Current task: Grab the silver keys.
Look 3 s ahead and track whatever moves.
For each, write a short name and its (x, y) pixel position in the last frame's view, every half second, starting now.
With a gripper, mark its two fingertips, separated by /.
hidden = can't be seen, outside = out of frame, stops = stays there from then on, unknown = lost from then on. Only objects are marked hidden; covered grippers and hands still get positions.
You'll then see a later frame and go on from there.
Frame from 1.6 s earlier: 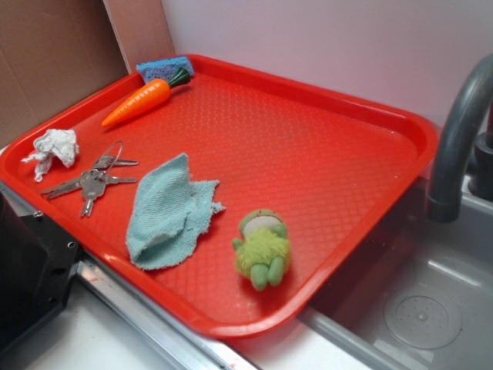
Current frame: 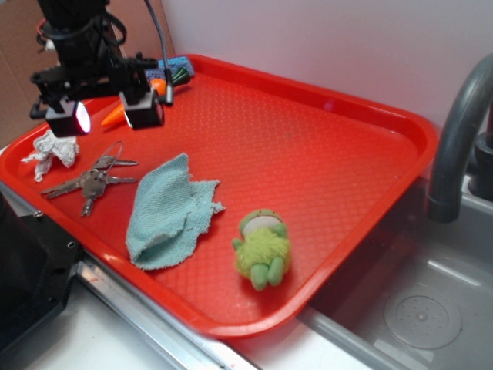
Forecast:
silver keys: (93, 179) (95, 179) (97, 178) (99, 177) (115, 163) (138, 120) (114, 68)
robot's right gripper: (83, 122)/(143, 114) (114, 162)/(167, 153) (134, 168)/(166, 161) (143, 166)/(158, 163) (144, 166)/(158, 163) (136, 106)/(149, 108) outside

